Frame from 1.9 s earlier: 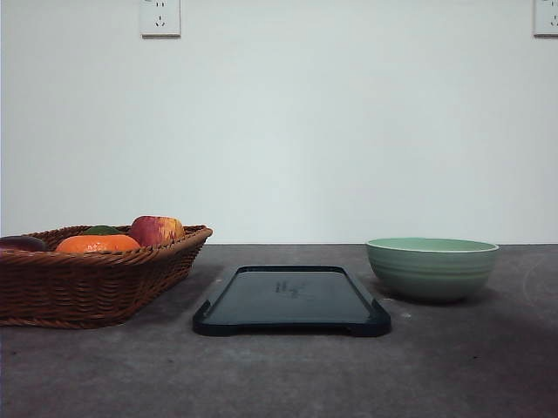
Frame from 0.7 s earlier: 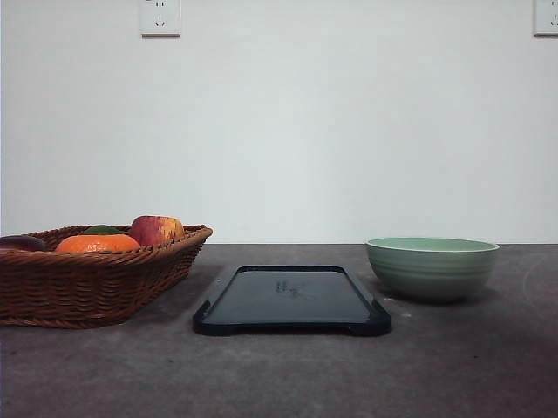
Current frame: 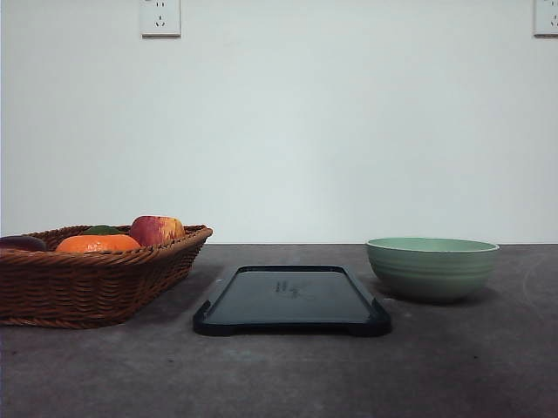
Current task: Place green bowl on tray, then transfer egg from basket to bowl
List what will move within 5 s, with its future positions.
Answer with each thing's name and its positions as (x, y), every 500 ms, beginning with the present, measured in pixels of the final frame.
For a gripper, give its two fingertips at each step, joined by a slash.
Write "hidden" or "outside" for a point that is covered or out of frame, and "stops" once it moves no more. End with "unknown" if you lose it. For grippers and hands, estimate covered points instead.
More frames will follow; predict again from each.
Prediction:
green bowl: (432, 269) (432, 269) (432, 269) (432, 269) (432, 269) (432, 269) (434, 268) (434, 232) (360, 159) (287, 208) (282, 253)
robot's left gripper: outside outside (24, 121)/(24, 121) (12, 127)/(43, 111) (14, 124)/(45, 108) stops
robot's right gripper: outside (531, 141)/(532, 142) (513, 170)/(514, 171) (502, 164)/(529, 178) (487, 164)/(514, 177) (482, 234)/(508, 243) (482, 273)/(482, 273) (474, 240)/(474, 240) (391, 169)/(391, 169) (322, 212)/(322, 212) (319, 255)/(319, 255)

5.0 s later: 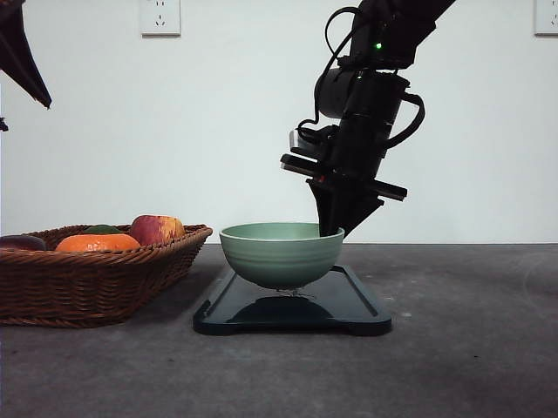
robot's left gripper: (15, 123)/(46, 107) (14, 124)/(45, 108) (11, 127)/(43, 111) (11, 128)/(42, 112) (9, 130)/(41, 114) (42, 146)/(73, 131) (94, 191)/(124, 185) (98, 252)/(129, 249) (100, 272)/(123, 271) (99, 271)/(114, 270) (98, 214)/(112, 213)
robot's right gripper: (319, 255)/(319, 255) (308, 261)/(331, 266) (302, 181)/(323, 187) (359, 198)/(383, 205) (457, 198)/(486, 207) (473, 154)/(501, 162) (470, 149)/(497, 157) stops

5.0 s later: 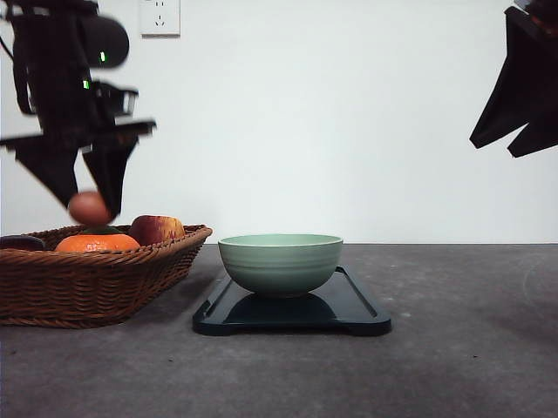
brown egg: (90, 209) (180, 122) (245, 177) (282, 216) hidden hidden hidden hidden hidden hidden hidden
robot's left gripper: (98, 214)/(112, 213) (191, 123)/(203, 119) (274, 182)/(287, 178) (288, 241)/(301, 239) (285, 264)/(298, 263) (284, 275)/(306, 273) (278, 241)/(305, 237) (251, 175)/(277, 168) (190, 160)/(217, 150) (58, 172)/(90, 161) (6, 164)/(6, 164)
robot's right gripper: (468, 147)/(496, 155) (469, 147)/(496, 155) (468, 147)/(496, 155) (469, 147)/(496, 155) (468, 147)/(496, 155) (468, 147)/(496, 155) (468, 147)/(496, 155) (469, 147)/(496, 156) (468, 147)/(496, 155) (469, 147)/(496, 155) (482, 152)/(483, 153)

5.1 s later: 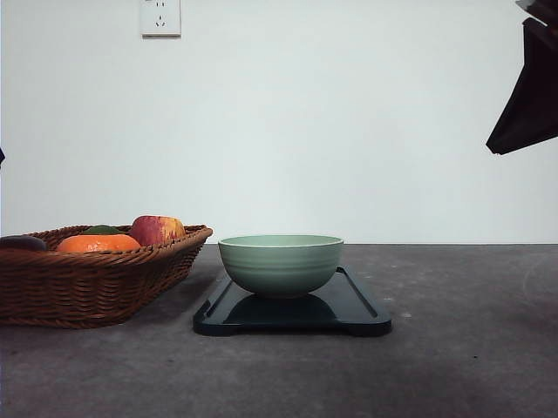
robot's left gripper: (5, 164)/(5, 164) (1, 153)/(1, 153) outside outside stops
robot's right gripper: (481, 152)/(484, 152) (481, 151)/(483, 152) (481, 151)/(483, 151) (481, 151)/(483, 151) (481, 151)/(483, 151) (539, 128)/(541, 128) outside outside stops

